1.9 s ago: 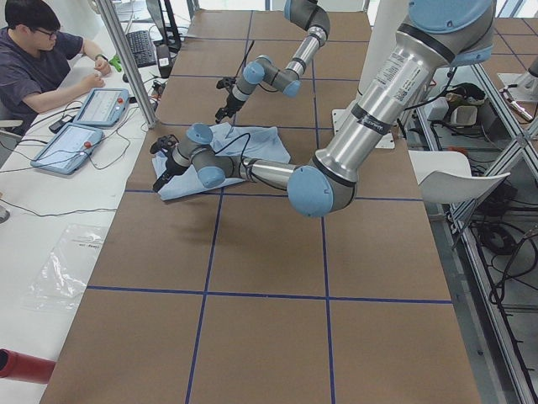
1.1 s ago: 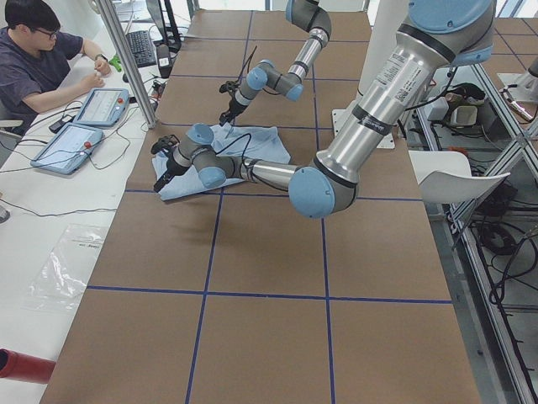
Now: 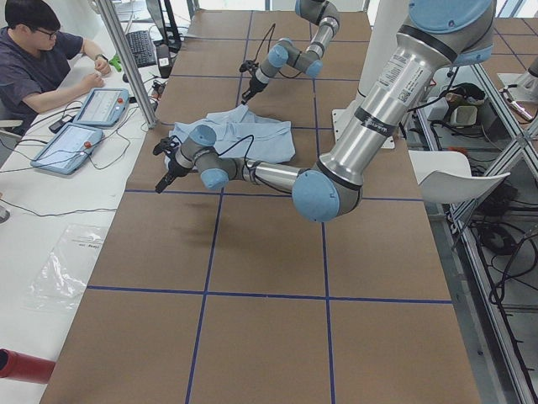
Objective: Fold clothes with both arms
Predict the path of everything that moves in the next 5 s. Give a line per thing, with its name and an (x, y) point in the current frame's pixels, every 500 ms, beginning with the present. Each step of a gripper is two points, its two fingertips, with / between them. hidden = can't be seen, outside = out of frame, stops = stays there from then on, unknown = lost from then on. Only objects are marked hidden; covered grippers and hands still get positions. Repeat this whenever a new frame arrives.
light blue shirt: (233, 140) (236, 136) (238, 131) (241, 127) stops
robot's right gripper: (243, 104)/(243, 104) (255, 93)/(255, 93) (251, 91)/(253, 88) (244, 91)/(249, 81) (233, 113)/(238, 100) (244, 127)/(247, 112) (249, 130)/(252, 114) (249, 129)/(252, 113) (249, 125)/(251, 109) (251, 114)/(251, 97) (257, 89)/(256, 73)

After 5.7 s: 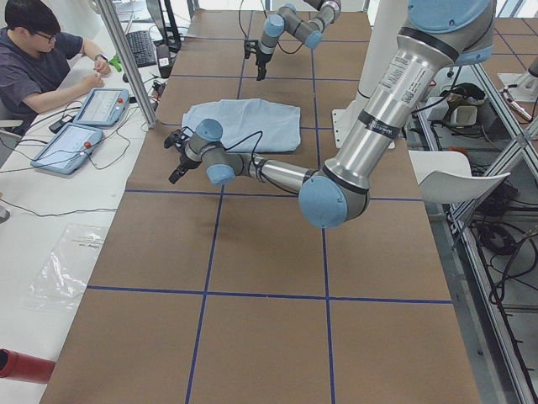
robot's left gripper: (173, 182)/(186, 169) (208, 164)/(219, 147) (255, 148)/(260, 129) (279, 151)/(281, 133) (287, 154)/(288, 137) (291, 150)/(291, 141) (292, 148)/(292, 144) (292, 145)/(292, 145) stops
robot's right gripper: (258, 81)/(257, 67) (260, 75)/(261, 66) (263, 75)/(268, 70) (264, 76)/(268, 72) (264, 77)/(269, 72) (265, 77)/(269, 72) (265, 77)/(269, 73) (266, 80)/(272, 76) (275, 93)/(284, 90) (284, 107)/(293, 104) (287, 112)/(297, 109)

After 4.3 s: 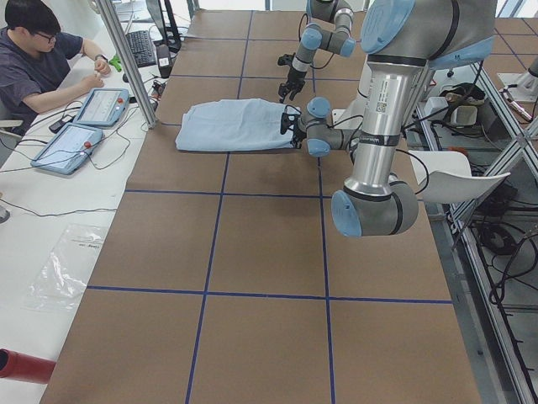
light blue shirt: (240, 126) (240, 126) (240, 126) (240, 126) (240, 126) (240, 125) (240, 125) (252, 125) (255, 127) (249, 131) (244, 134)
robot's left gripper: (292, 143)/(292, 143) (292, 142)/(292, 142) (292, 142)/(292, 142) (292, 142)/(292, 142) (292, 142)/(292, 142) (292, 142)/(292, 141) (296, 129)/(296, 129) (308, 103)/(308, 102) (281, 108)/(281, 108) (243, 129)/(243, 129) (226, 143)/(226, 143)
robot's right gripper: (280, 103)/(290, 100) (286, 111)/(295, 108) (288, 114)/(298, 111) (290, 117)/(299, 114) (289, 120)/(297, 117) (290, 117)/(290, 117) (286, 106)/(286, 106) (293, 78)/(294, 78) (280, 79)/(280, 79) (246, 97)/(246, 97) (227, 109)/(227, 109)

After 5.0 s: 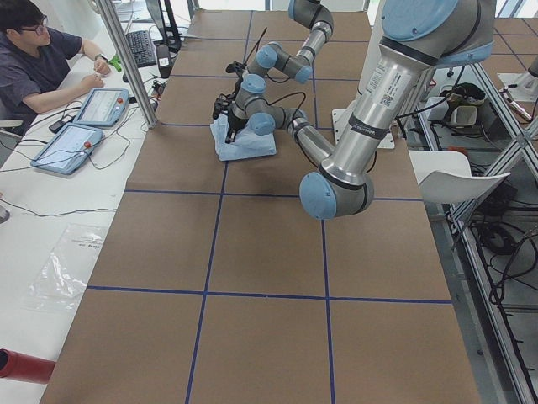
robot's left gripper: (227, 143)/(227, 143) (220, 147)/(220, 147) (219, 149)/(219, 148) (217, 151)/(221, 138) (217, 158)/(222, 143) (208, 166)/(212, 152) (187, 169)/(193, 156) (170, 170)/(183, 156) (154, 200)/(174, 185) (163, 259)/(185, 238) (189, 304)/(206, 278)
robot's right gripper: (227, 109)/(227, 109) (224, 111)/(224, 111) (220, 115)/(222, 114) (213, 113)/(222, 108) (213, 111)/(223, 105) (214, 111)/(224, 104) (216, 109)/(225, 101) (225, 83)/(230, 73) (235, 45)/(236, 36) (252, 17)/(250, 8) (270, 17)/(269, 10)

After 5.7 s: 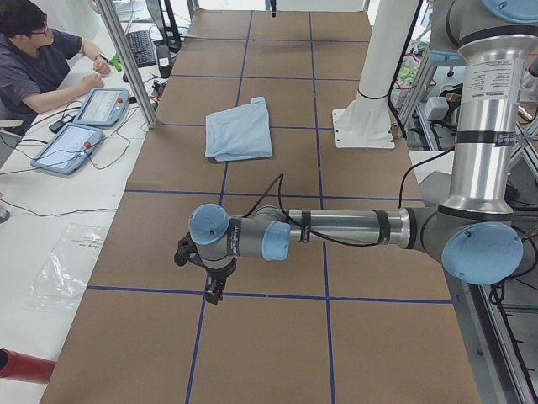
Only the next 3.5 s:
robot's left gripper: (219, 298)/(232, 270) (231, 287)/(246, 260) (231, 287)/(245, 260) (233, 290)/(247, 263) (233, 291)/(248, 264) (235, 293)/(249, 266) stops

